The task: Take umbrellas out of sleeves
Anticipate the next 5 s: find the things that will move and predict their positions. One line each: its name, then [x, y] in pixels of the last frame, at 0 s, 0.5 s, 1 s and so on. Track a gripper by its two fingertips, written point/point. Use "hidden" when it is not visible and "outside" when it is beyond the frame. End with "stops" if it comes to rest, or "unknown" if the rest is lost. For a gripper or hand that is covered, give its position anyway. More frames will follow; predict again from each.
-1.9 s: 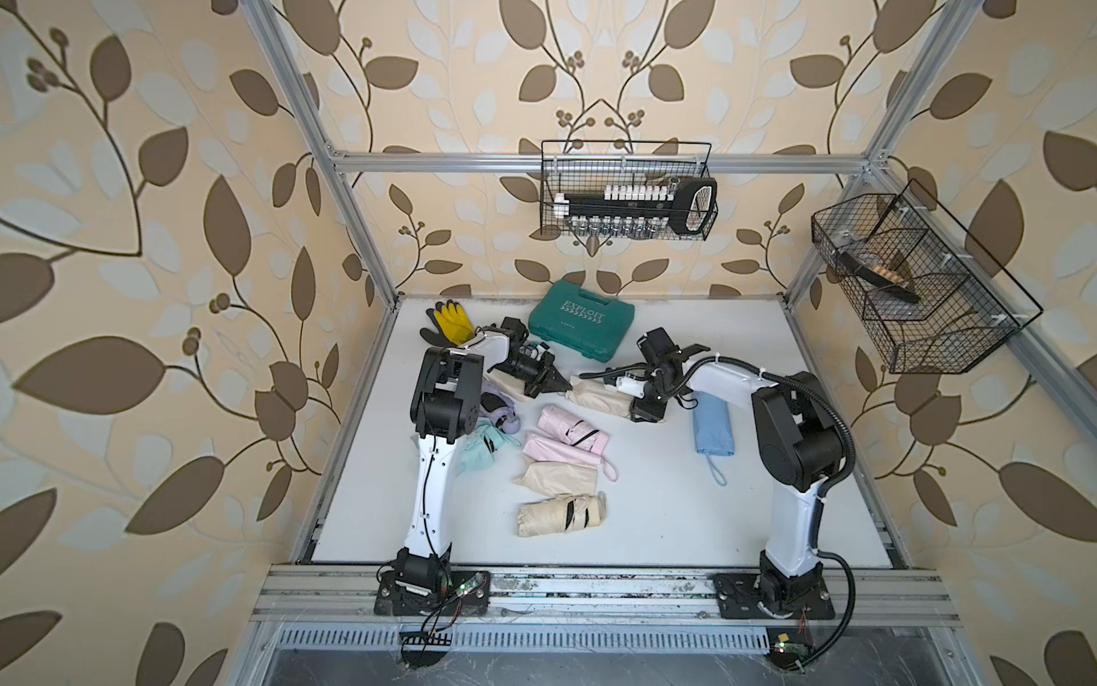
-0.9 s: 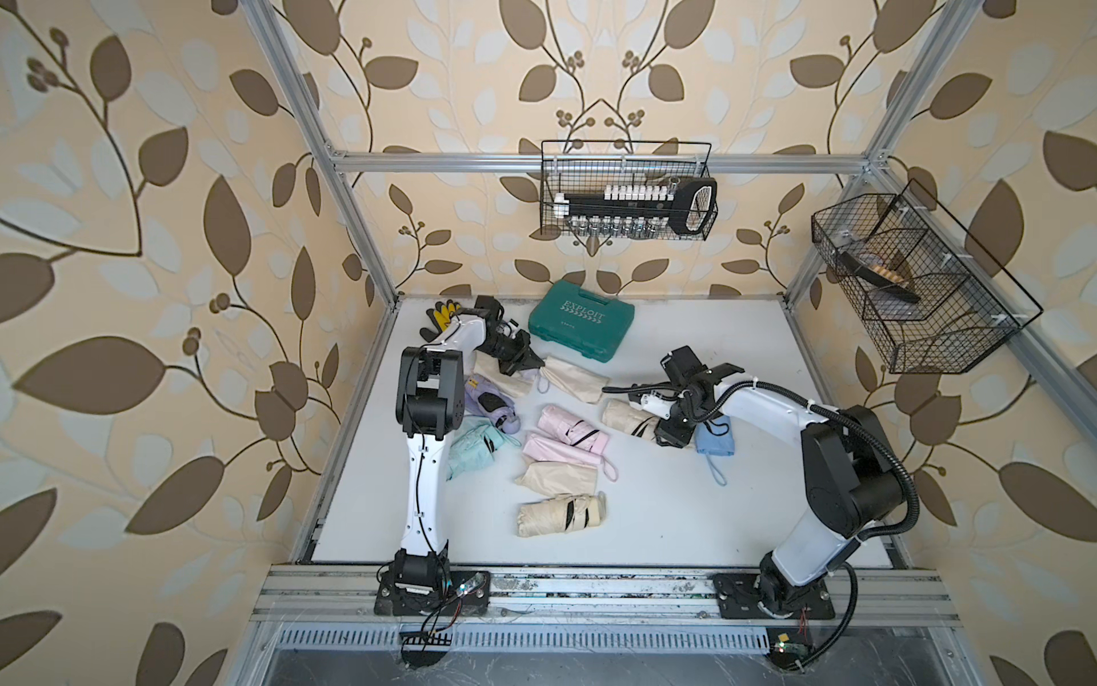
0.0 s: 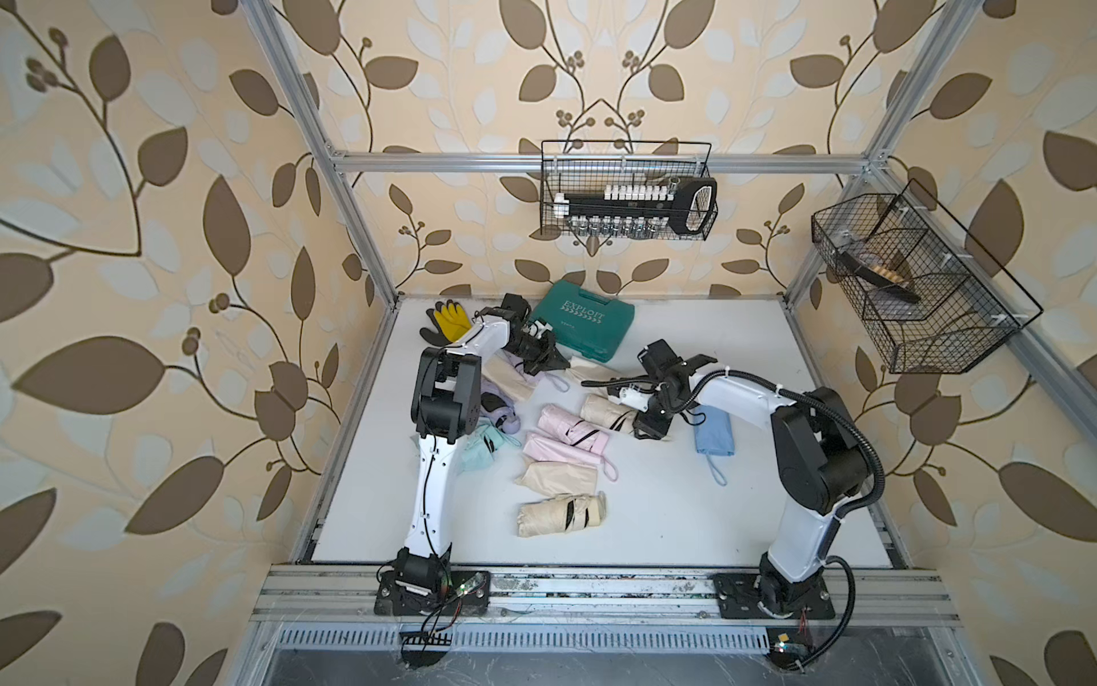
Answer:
blue folded umbrella: [713, 422] [713, 422] [713, 422] [713, 422] [713, 422] [713, 422] [712, 421] [705, 417] [695, 411] [673, 405] [650, 410]
blue umbrella sleeve: [711, 420] [711, 420] [711, 420] [711, 420] [711, 420] [711, 420] [711, 420] [705, 415] [695, 409] [673, 403] [650, 409]
robot's left gripper: [570, 366]/[570, 366] [570, 376]/[580, 367] [562, 362]/[579, 346] [547, 370]/[572, 352] [538, 384]/[567, 365] [521, 375]/[554, 360] [508, 374]/[543, 359] [514, 373]/[548, 357] [533, 379]/[560, 358] [589, 386]/[610, 364] [609, 394]/[626, 376]
robot's right gripper: [637, 435]/[645, 418] [629, 425]/[640, 405] [665, 348]/[703, 337] [708, 386]/[748, 397] [707, 417]/[746, 431] [703, 416]/[741, 425] [695, 423]/[729, 429] [695, 424]/[717, 425] [691, 427]/[708, 425] [664, 411]/[678, 406] [643, 419]/[656, 411]

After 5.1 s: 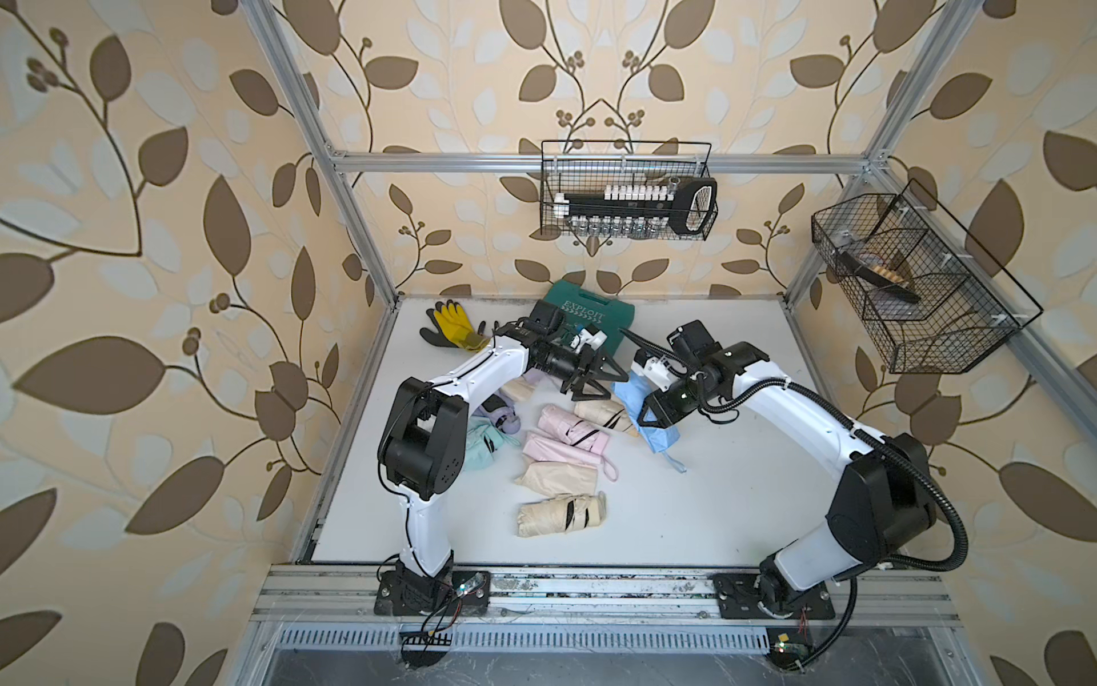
blue folded umbrella: [646, 415] [631, 421] [627, 418] [620, 401] [612, 377] [612, 370] [616, 369] [618, 366] stops
blue umbrella sleeve: [646, 413] [629, 419] [626, 416] [619, 400] [609, 376] [609, 369] [612, 367] stops
robot's left gripper: [612, 396]/[628, 379] [614, 399]/[628, 386] [618, 389]/[624, 383] [605, 374]/[609, 367] [595, 357]/[597, 349] [596, 353]/[598, 344] stops
robot's right gripper: [640, 422]/[652, 414] [625, 428]/[637, 418] [619, 424]/[634, 413] [654, 387]/[676, 396] [670, 406]/[677, 430] [658, 383]/[662, 404] [651, 380]/[654, 397] [650, 370]/[652, 385] [641, 366]/[643, 378] [642, 368]/[643, 377] [654, 365]/[655, 374]

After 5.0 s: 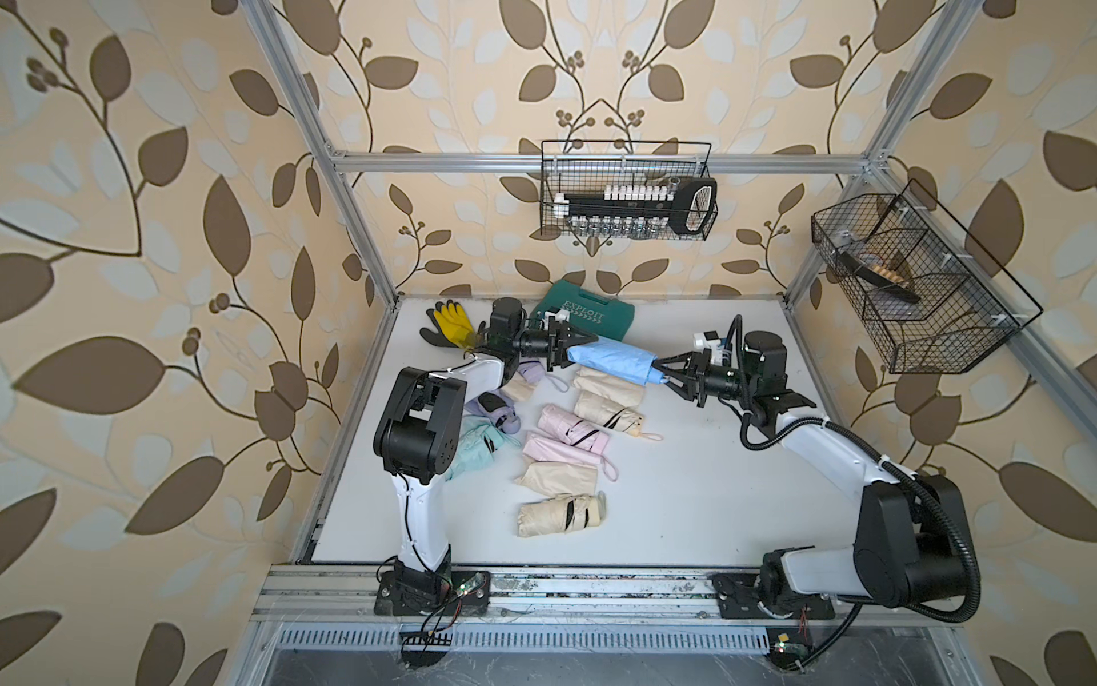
blue folded umbrella: [622, 362] [619, 362] [626, 362] [631, 362] [635, 361] [646, 361] [651, 365] [655, 365] [660, 365] [663, 363] [667, 357]
blue umbrella sleeve: [617, 360] [614, 360] [621, 360] [624, 360] [620, 357] [610, 350] [609, 350] [605, 348] [602, 345] [585, 345] [595, 360]
robot's left gripper: [595, 350]/[597, 337] [595, 351]/[598, 331] [589, 357]/[591, 336] [585, 350]/[586, 343] [584, 346]/[584, 345] [566, 330]/[566, 330] [566, 328]/[566, 327] [566, 327]/[566, 326] [564, 324]/[564, 323] [548, 325]/[548, 325] [552, 330]/[552, 329]
robot's right gripper: [654, 365]/[655, 374] [652, 364]/[653, 373] [660, 365]/[661, 374] [664, 366]/[664, 375] [667, 365]/[667, 374] [679, 367]/[679, 376] [684, 369]/[684, 379] [687, 368]/[687, 377] [691, 368]/[691, 378] [693, 364]/[693, 373] [700, 349]/[700, 358]

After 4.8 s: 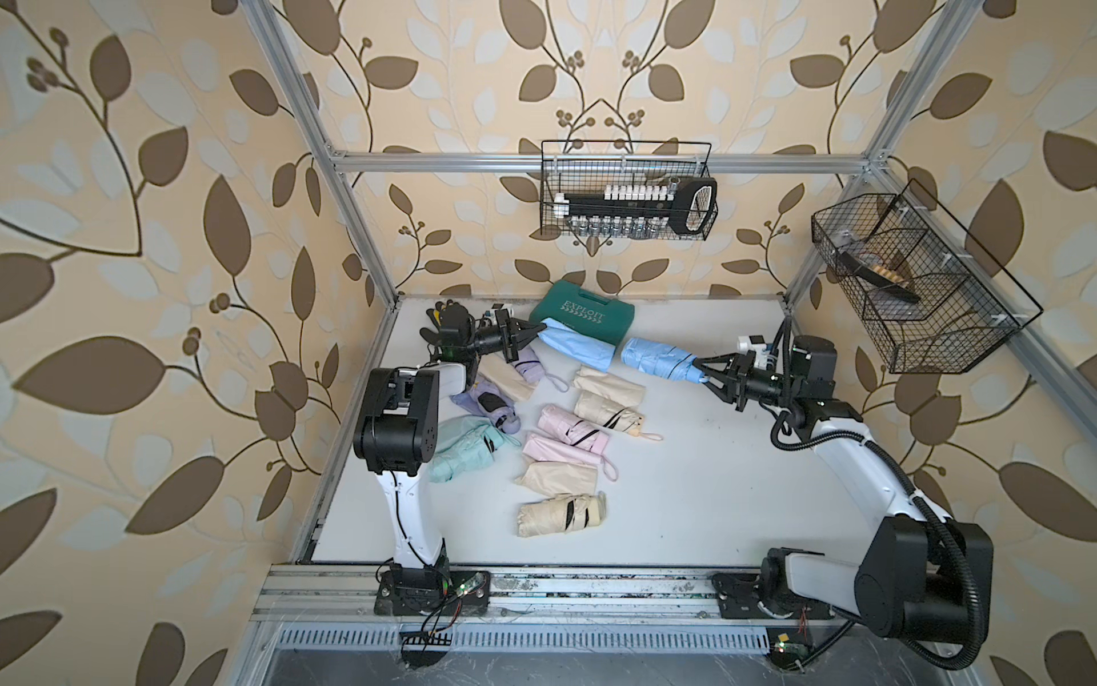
blue folded umbrella: [665, 362] [670, 352] [676, 342] [688, 346] [705, 369] [706, 382] [693, 381] [691, 377] [703, 369] [694, 370] [695, 377]
blue umbrella sleeve: [576, 345] [617, 377] [659, 409] [684, 435] [685, 445] stops
robot's left gripper: [546, 326]/[546, 325] [578, 341]/[578, 341] [633, 368]/[633, 367] [663, 405]/[663, 404] [666, 411]/[667, 410] [664, 418]/[671, 406] [646, 426]/[666, 408] [634, 425]/[660, 409] [603, 374]/[623, 358] [617, 382]/[637, 368] [606, 376]/[622, 362]
robot's right gripper: [694, 363]/[694, 372] [703, 333]/[703, 342] [705, 333]/[705, 342] [715, 338]/[716, 348] [725, 368]/[730, 377] [730, 380]/[737, 388] [731, 378]/[739, 387] [735, 376]/[742, 384] [742, 363]/[751, 371] [733, 352]/[745, 357] [681, 352]/[693, 353]

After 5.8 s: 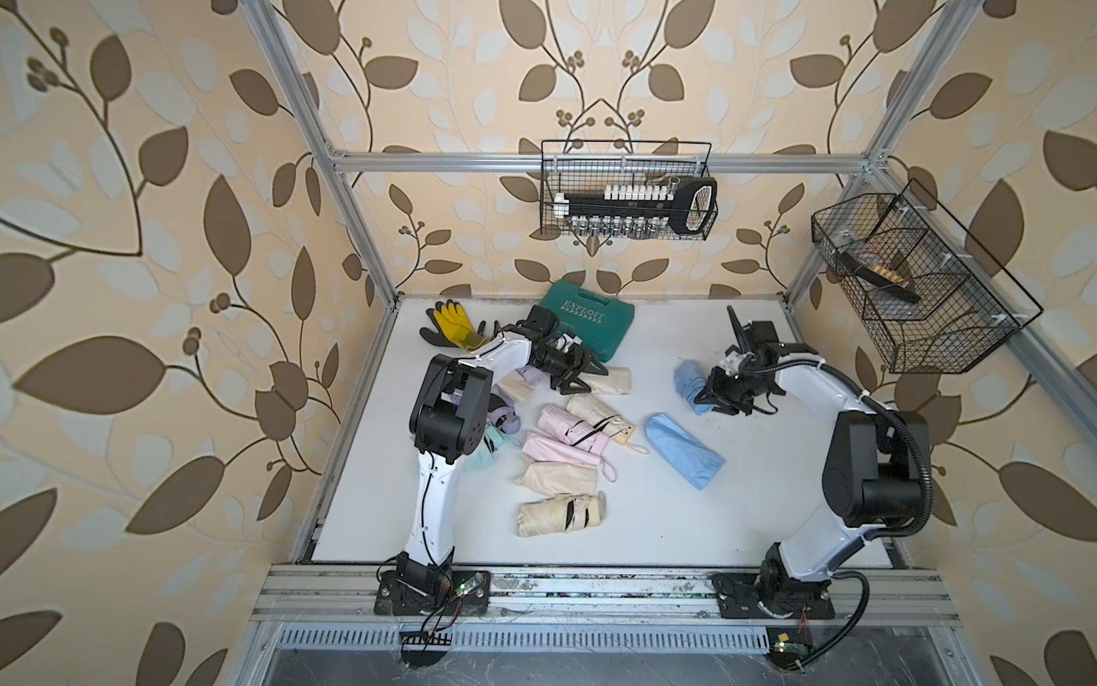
blue folded umbrella: [696, 388] [715, 406] stops
robot's left gripper: [592, 390]/[608, 374] [588, 390]/[604, 373] [573, 382]/[594, 365] [533, 381]/[569, 371] [470, 386]/[513, 381] [428, 404]/[469, 394] [439, 403]/[478, 397] stops
robot's right gripper: [696, 402]/[705, 408] [706, 422]/[728, 441] [748, 347]/[781, 363] [744, 369]/[789, 374] [719, 381]/[757, 387] [711, 381]/[749, 383] [711, 382]/[749, 384] [709, 383]/[748, 385] [709, 391]/[748, 391] [706, 396]/[745, 395] [701, 391]/[739, 387]

